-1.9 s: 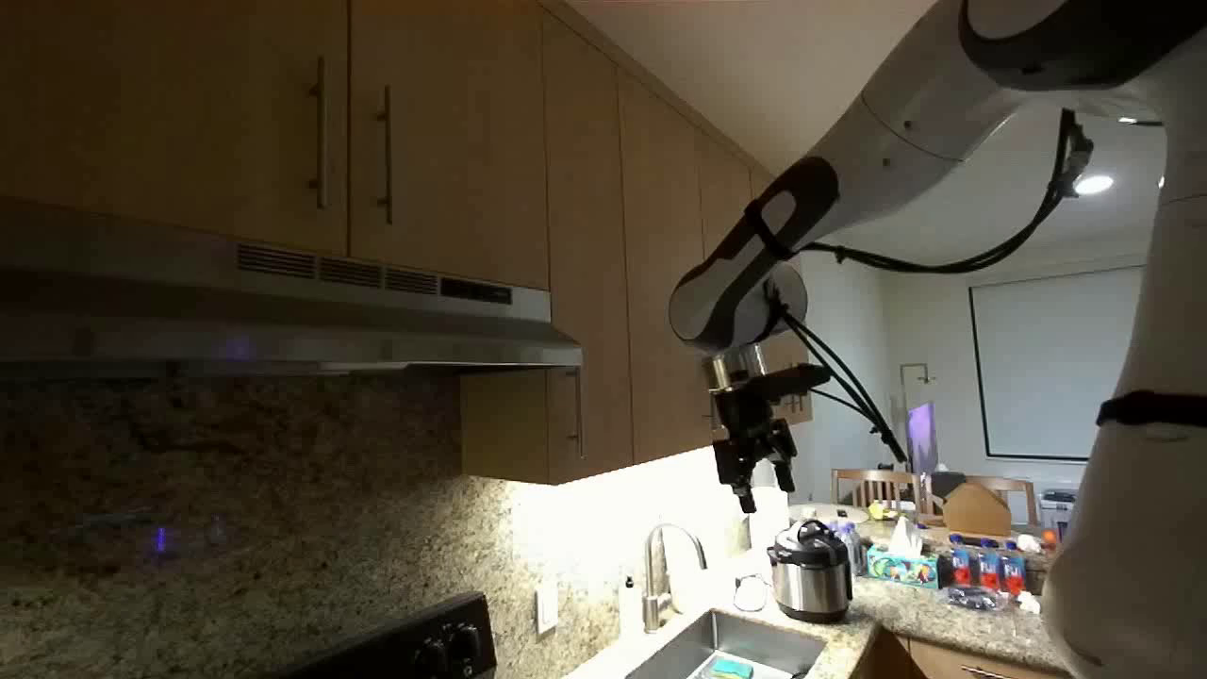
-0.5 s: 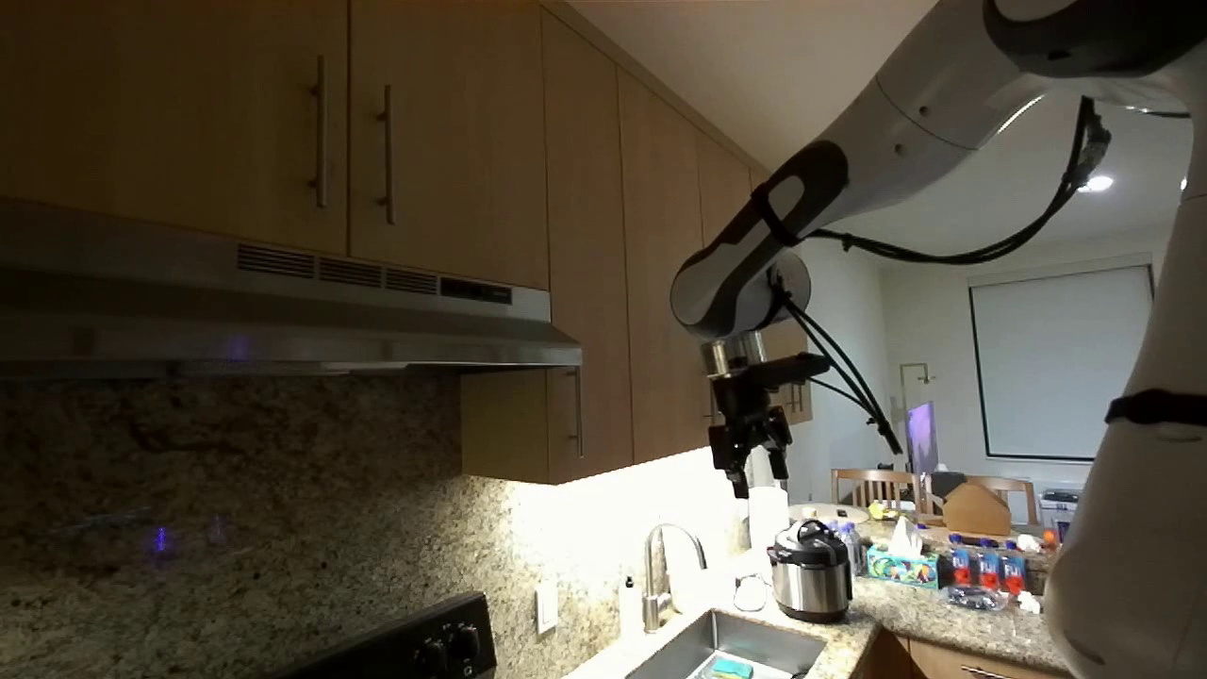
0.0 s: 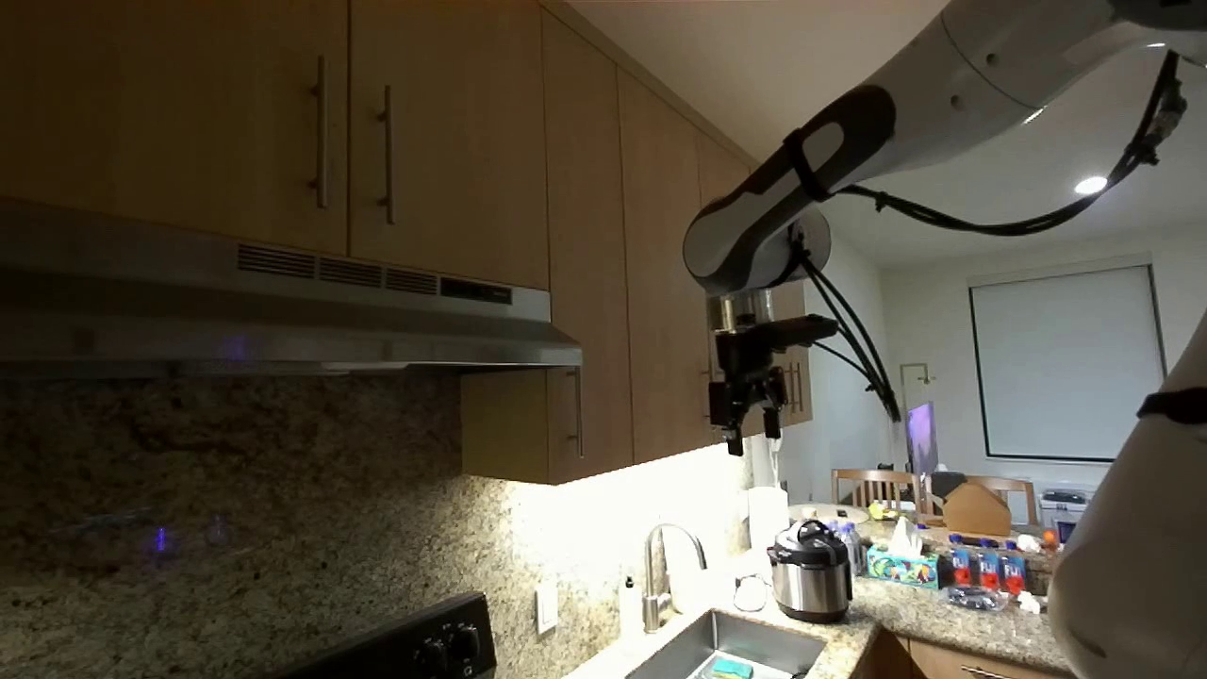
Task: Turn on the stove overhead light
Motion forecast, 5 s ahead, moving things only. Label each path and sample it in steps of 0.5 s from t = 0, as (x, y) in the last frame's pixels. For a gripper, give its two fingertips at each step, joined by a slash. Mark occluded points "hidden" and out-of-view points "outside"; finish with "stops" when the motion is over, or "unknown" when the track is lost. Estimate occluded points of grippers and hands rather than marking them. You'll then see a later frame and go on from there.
gripper: (773, 439)/(738, 455) (763, 407)/(732, 423) (737, 376)/(707, 392) (720, 348)/(690, 361) (654, 317)/(620, 323) (582, 322)/(541, 315) (573, 327)/(532, 320) (551, 317)/(511, 309) (542, 308)/(510, 303) (524, 287)/(497, 282) (499, 283)/(461, 284)

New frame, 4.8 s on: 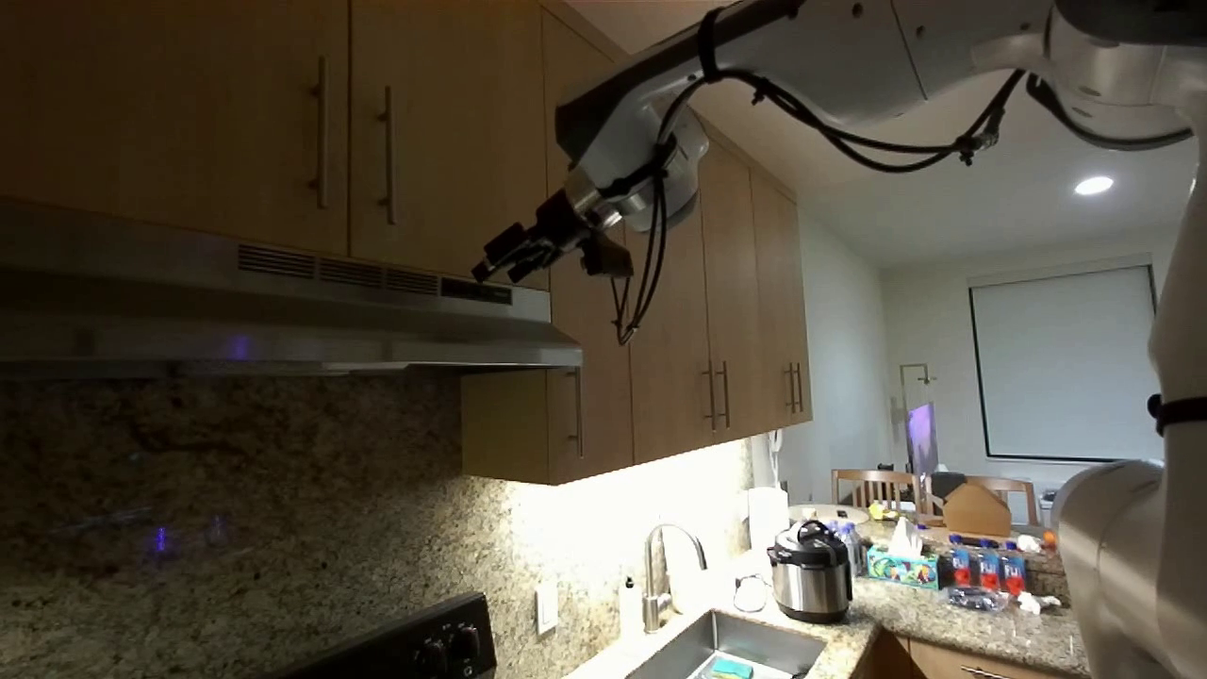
gripper: (510, 278)/(476, 276) (490, 293)/(448, 296) (489, 291)/(448, 294) (453, 272)/(409, 269) (452, 292)/(409, 289) (449, 281)/(406, 276) (461, 287)/(419, 283) (463, 290)/(421, 287) stops

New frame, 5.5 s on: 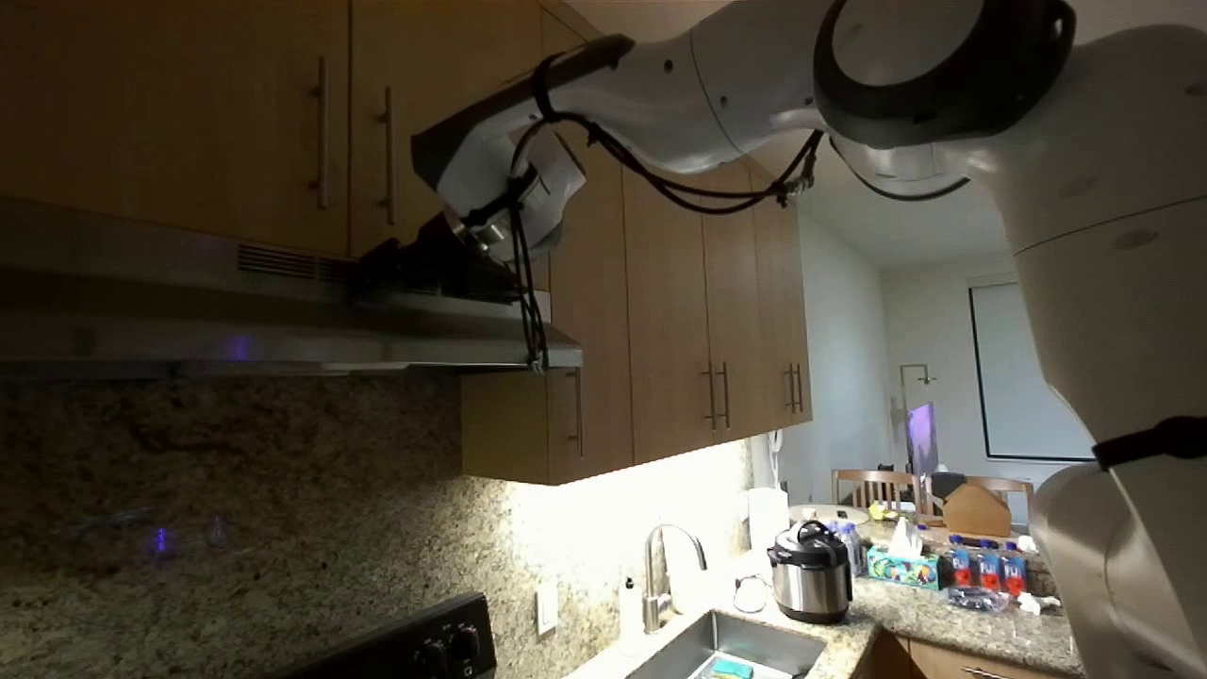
gripper: (404, 291)/(359, 286) (397, 291)/(351, 285) (421, 293)/(375, 285) (446, 290)/(399, 280) (480, 274)/(433, 262) (443, 281)/(392, 265) (463, 296)/(413, 279) (454, 287)/(404, 266) (449, 284)/(400, 263) (453, 284)/(404, 264) (461, 285)/(412, 265)

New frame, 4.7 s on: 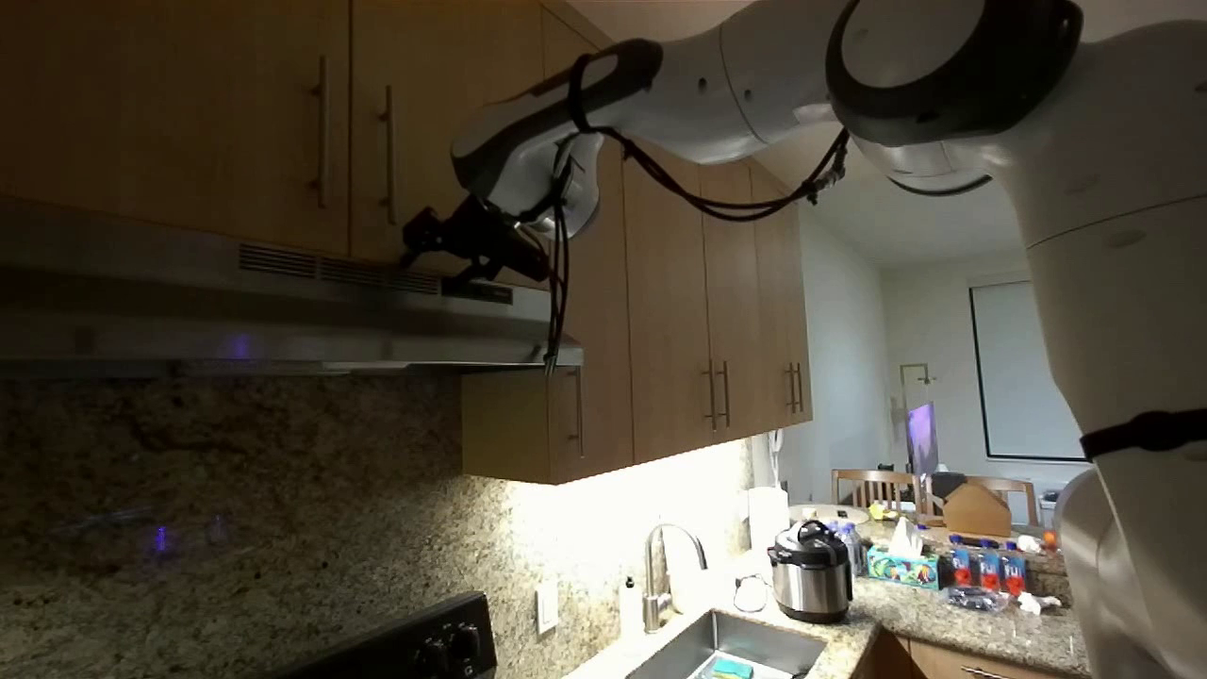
gripper: (455, 284)/(406, 264) (467, 287)/(419, 268) (463, 287)/(415, 268) (462, 288)/(414, 269) (431, 298)/(379, 277) (405, 304)/(350, 281) (450, 287)/(400, 265) stops

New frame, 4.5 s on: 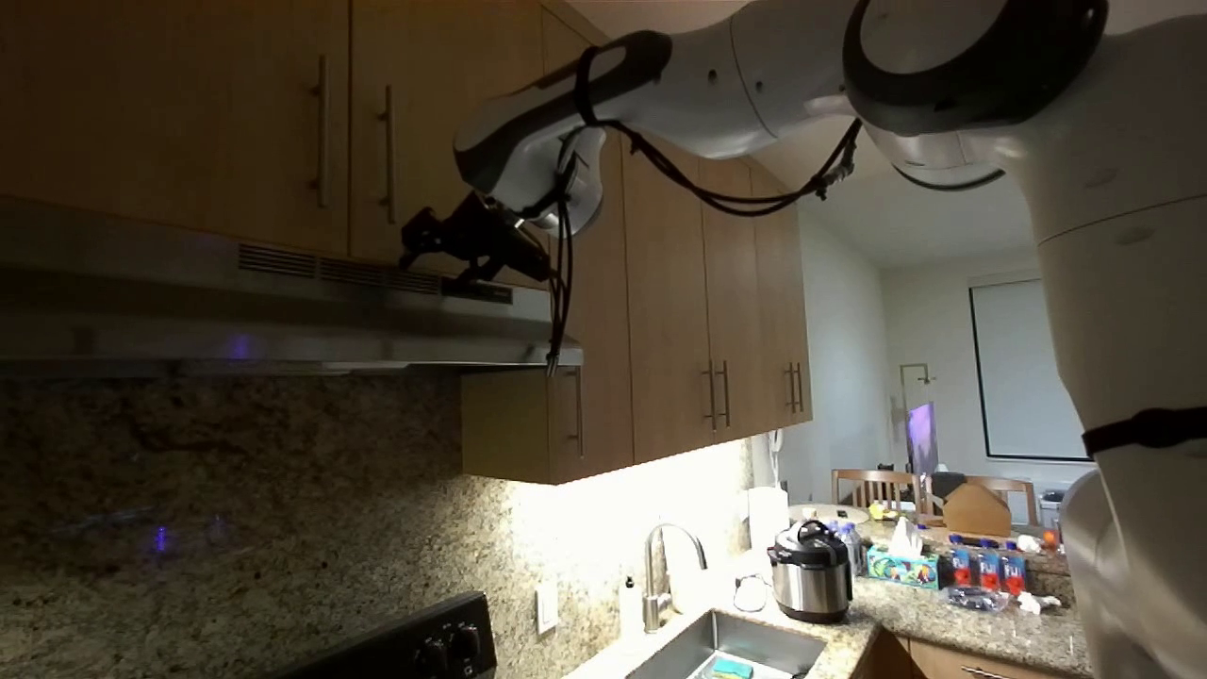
gripper: (454, 287)/(404, 266) (453, 284)/(404, 264) (455, 285)/(406, 265) (457, 285)/(408, 265) (456, 289)/(407, 269) (453, 289)/(404, 270) (443, 295)/(393, 277) (440, 292)/(391, 273) (428, 257)/(377, 232) (461, 282)/(412, 262) (469, 289)/(421, 269)

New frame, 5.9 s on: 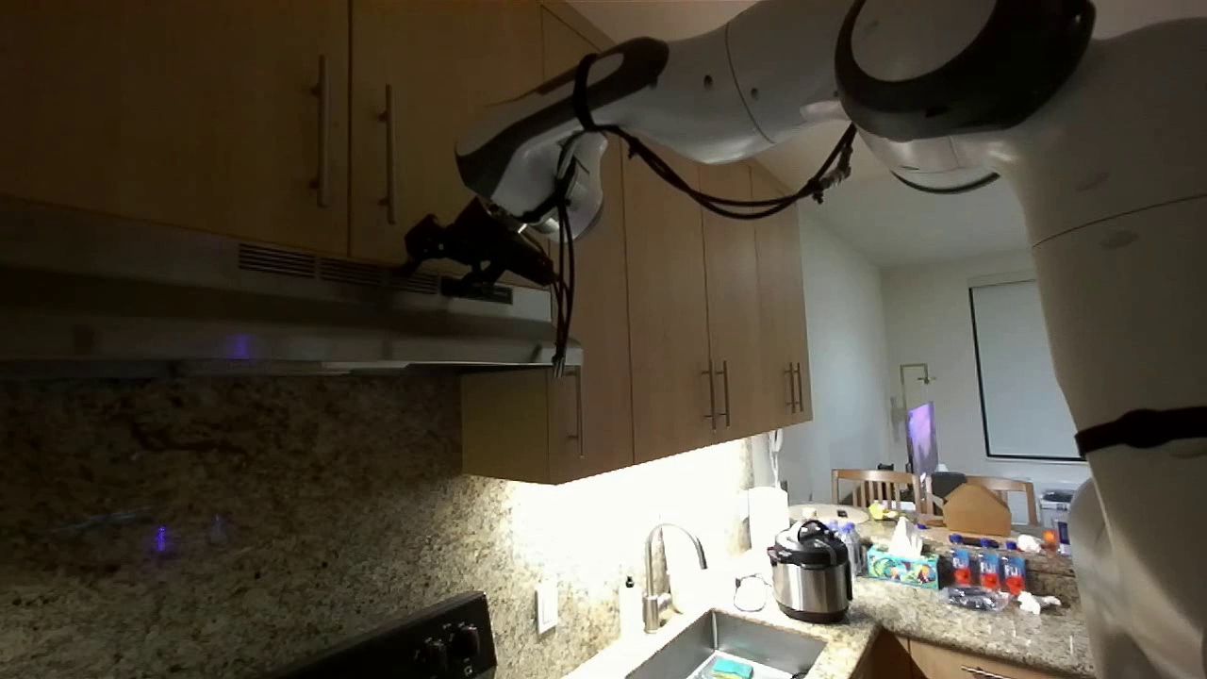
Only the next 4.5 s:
gripper: (456, 290)/(408, 272) (456, 290)/(407, 272) (454, 291)/(405, 273) (426, 286)/(375, 267) (423, 280)/(372, 261) (428, 263)/(378, 244) (458, 250)/(410, 236) (503, 251)/(457, 243) (520, 284)/(475, 277) (488, 296)/(443, 285)

